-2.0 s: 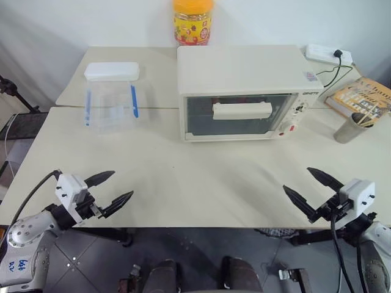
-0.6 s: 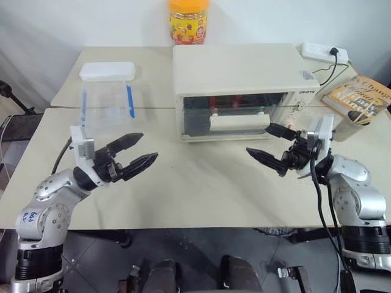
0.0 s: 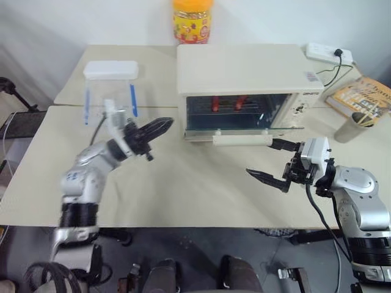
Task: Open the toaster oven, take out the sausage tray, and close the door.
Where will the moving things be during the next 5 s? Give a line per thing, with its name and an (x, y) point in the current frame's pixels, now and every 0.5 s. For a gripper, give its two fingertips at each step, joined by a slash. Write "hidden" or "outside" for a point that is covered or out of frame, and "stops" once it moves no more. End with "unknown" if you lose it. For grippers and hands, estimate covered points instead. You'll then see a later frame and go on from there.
glass oven door with white handle: (239, 134) (242, 139) (235, 154) (234, 162) (229, 163) (225, 162) (225, 162) (225, 162) (226, 160) stops
metal baking tray: (227, 100) (231, 100) (227, 100) (230, 100) (225, 99) (220, 98) (220, 98) (221, 101) (225, 121) (232, 135) (231, 143)
red sausage: (215, 100) (219, 100) (215, 100) (218, 100) (213, 100) (208, 99) (208, 99) (208, 101) (212, 122) (220, 136) (218, 145)
red sausage: (242, 100) (246, 100) (242, 100) (245, 100) (239, 99) (234, 98) (234, 98) (236, 100) (242, 121) (253, 135) (251, 141)
left gripper: (172, 118)/(174, 120) (203, 121)/(205, 123) (206, 144)/(207, 146) (202, 156)/(202, 158) (183, 153)/(189, 162) (159, 142)/(174, 164) (178, 124)/(192, 146) (184, 110)/(198, 130) (181, 108)/(194, 128) (178, 117)/(190, 133) (186, 132)/(190, 138)
right gripper: (266, 143)/(246, 170) (269, 147)/(249, 173) (321, 158)/(297, 181) (274, 137)/(252, 163) (234, 114)/(223, 136) (211, 102)/(213, 114) (210, 108)/(212, 113) (211, 112)/(212, 115) (214, 136)/(216, 140) (223, 152)/(225, 156) (223, 161)/(225, 164)

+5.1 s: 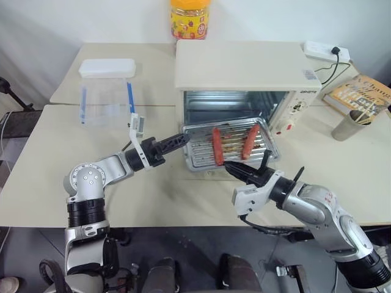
glass oven door with white handle: (229, 160) (229, 160) (229, 160) (229, 160) (226, 161) (228, 146) (231, 126) (236, 115) (237, 115) (241, 116) (243, 116)
metal baking tray: (230, 144) (220, 145) (209, 149) (184, 159) (129, 176) (122, 172) (119, 168) (134, 170) (187, 170) (226, 174) (234, 183)
red sausage: (218, 146) (208, 149) (198, 154) (168, 167) (124, 189) (122, 184) (121, 179) (134, 180) (177, 178) (211, 179) (224, 188)
red sausage: (250, 142) (240, 142) (231, 144) (204, 146) (144, 159) (138, 154) (136, 150) (153, 154) (204, 162) (243, 177) (255, 194)
left gripper: (188, 135)/(190, 139) (190, 138)/(189, 143) (183, 147)/(181, 153) (158, 161)/(156, 167) (113, 184)/(112, 191) (107, 183)/(106, 189) (104, 180)/(104, 186) (118, 178)/(117, 184) (165, 169)/(163, 175) (203, 167)/(200, 171) (215, 171)/(211, 175)
right gripper: (223, 162)/(225, 166) (216, 164)/(218, 169) (218, 166)/(219, 175) (245, 162)/(239, 186) (289, 167)/(289, 169) (284, 157)/(284, 159) (280, 139)/(279, 142) (281, 147)/(278, 153) (308, 175)/(296, 198) (329, 195)/(309, 224) (331, 199)/(310, 228)

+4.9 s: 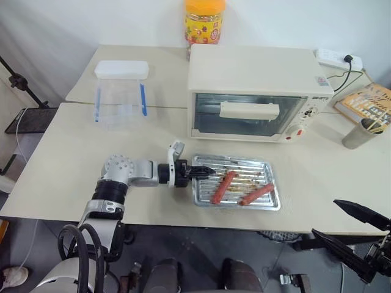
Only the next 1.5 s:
glass oven door with white handle: (244, 117) (236, 115) stops
metal baking tray: (236, 183) (229, 183) stops
left gripper: (216, 172)/(211, 176) (211, 167)/(207, 171) (167, 168)/(169, 184) (122, 168)/(131, 197)
right gripper: (333, 201)/(312, 230) (322, 194)/(302, 224) (316, 193)/(301, 224) (310, 191)/(299, 224)

